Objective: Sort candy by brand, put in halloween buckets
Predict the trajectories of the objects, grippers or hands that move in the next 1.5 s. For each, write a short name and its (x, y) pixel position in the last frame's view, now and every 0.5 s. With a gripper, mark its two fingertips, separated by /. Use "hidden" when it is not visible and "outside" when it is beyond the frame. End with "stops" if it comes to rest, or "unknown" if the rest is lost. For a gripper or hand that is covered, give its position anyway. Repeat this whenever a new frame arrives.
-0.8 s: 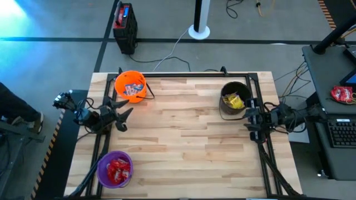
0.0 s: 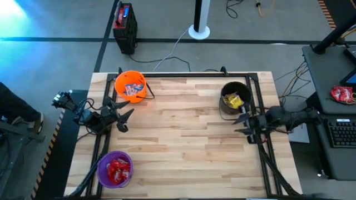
robot's right gripper: (232, 131)/(230, 126) (227, 136)/(225, 132) stops

